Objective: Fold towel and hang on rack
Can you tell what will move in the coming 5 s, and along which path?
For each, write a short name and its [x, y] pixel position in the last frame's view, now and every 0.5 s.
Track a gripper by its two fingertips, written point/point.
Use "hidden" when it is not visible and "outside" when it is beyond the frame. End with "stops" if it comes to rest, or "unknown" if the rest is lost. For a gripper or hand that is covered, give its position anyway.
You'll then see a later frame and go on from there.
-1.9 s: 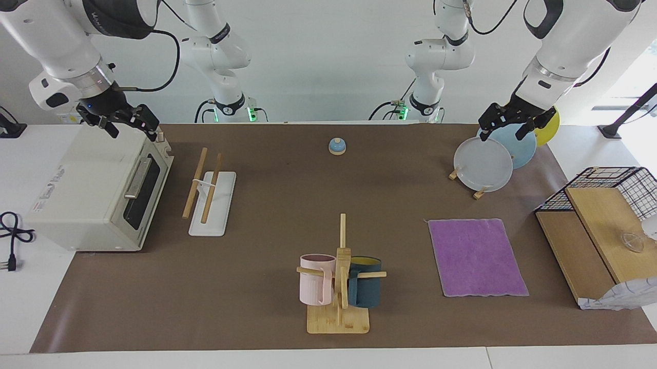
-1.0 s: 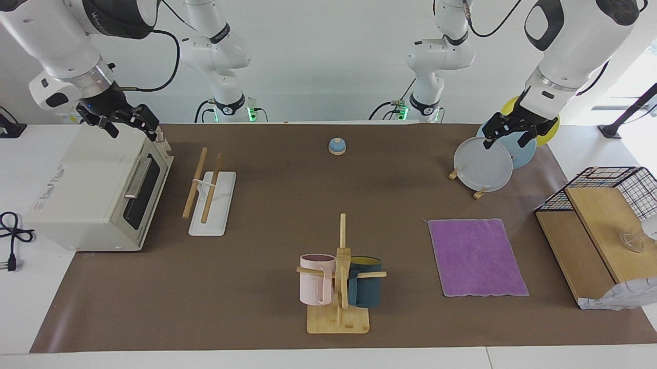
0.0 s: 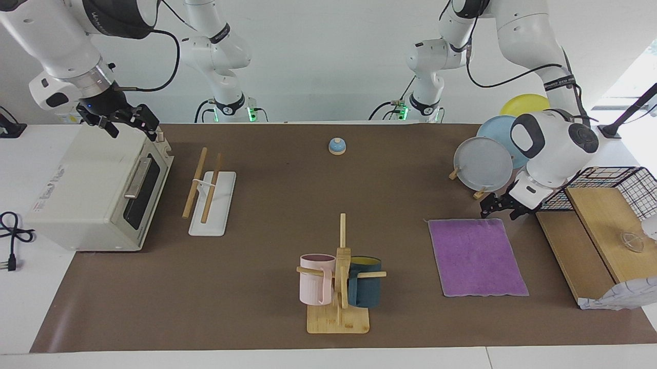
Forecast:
robot's left gripper: [485, 217]/[513, 218] [486, 226]/[512, 229] [491, 225]/[516, 227] [491, 226]/[512, 228] [493, 227]/[509, 228] [497, 227]/[505, 228] [500, 228]/[500, 228] [495, 229]/[496, 229] [495, 229]/[496, 229] [498, 230]/[499, 230] [474, 230]/[474, 230]

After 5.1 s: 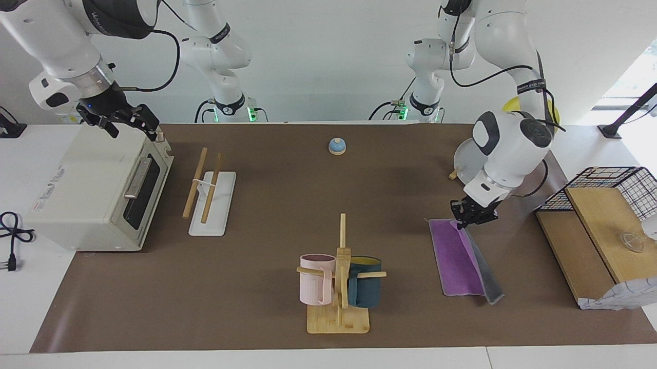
purple and grey towel: [463, 260] [450, 259] [449, 258] [449, 257] [449, 257] [449, 257] [449, 257] [449, 257] [447, 256] [447, 235] [422, 196]
robot's left gripper: [461, 229]/[462, 229] [429, 228]/[429, 228] [427, 221]/[440, 225] [448, 215]/[477, 221] [451, 226]/[477, 232] [449, 229]/[471, 234] [447, 233]/[468, 237] [449, 236]/[456, 238] [451, 236]/[451, 237] [454, 218]/[455, 218] [430, 185]/[430, 184]
robot's right gripper: [117, 134]/[153, 138] [117, 134]/[153, 138] [117, 134]/[153, 138] [117, 134]/[153, 138] [117, 134]/[153, 138] [117, 134]/[152, 138] [117, 134]/[152, 138] [117, 134]/[152, 138] [117, 134]/[152, 138] [119, 134]/[155, 138] [143, 138]/[176, 138]

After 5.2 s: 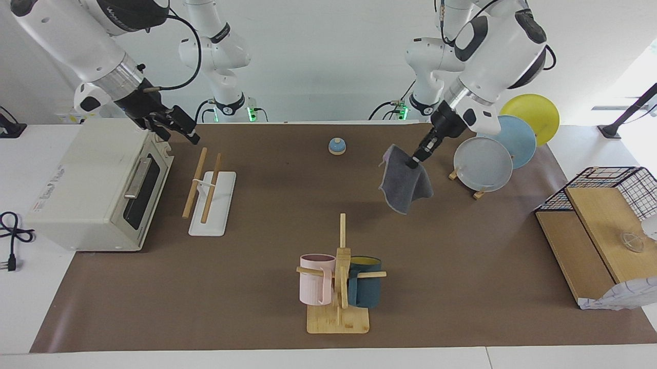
purple and grey towel: [404, 179] [348, 144] [310, 134] [310, 134] [310, 134] [310, 134] [310, 134] [309, 135] [303, 139] [272, 157] [231, 168]
robot's left gripper: [409, 164]/[409, 164] [355, 128]/[355, 128] [316, 116]/[316, 115] [316, 116]/[316, 115] [317, 116]/[317, 116] [317, 116]/[317, 116] [317, 116]/[317, 116] [317, 116]/[317, 116] [317, 117]/[316, 116] [327, 125]/[317, 109] [395, 152]/[393, 135]
robot's right gripper: [172, 138]/[199, 141] [242, 128]/[245, 145] [292, 115]/[287, 139] [293, 114]/[292, 137] [267, 95]/[271, 117] [303, 100]/[310, 121] [302, 113]/[307, 133] [308, 125]/[309, 129] [305, 128]/[305, 129] [275, 141]/[275, 142] [228, 152]/[229, 152]

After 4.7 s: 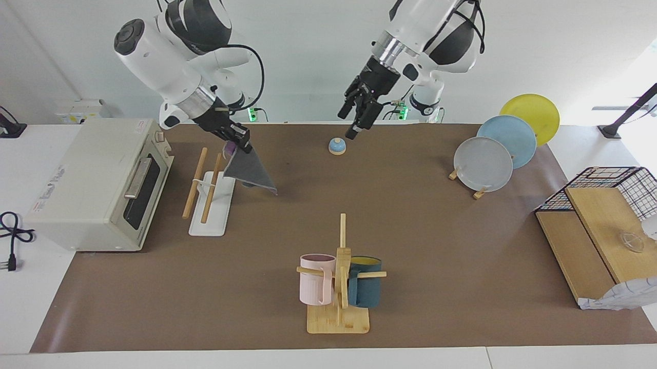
purple and grey towel: [245, 168] [219, 167] [206, 169] [202, 173] [200, 175] [200, 175] [209, 183] stops
robot's left gripper: [349, 137]/[341, 119] [436, 160]/[438, 145] [475, 151]/[499, 143] [482, 139]/[515, 137] [473, 143]/[506, 142] [477, 135]/[511, 133] stops
robot's right gripper: [249, 150]/[250, 150] [221, 151]/[222, 151] [198, 154]/[199, 154] [186, 157]/[187, 157] [181, 164]/[182, 164] [178, 164]/[181, 164] [164, 163]/[187, 162] [153, 157]/[184, 156] [126, 138]/[161, 139] [115, 118]/[153, 121] [116, 123]/[154, 125]

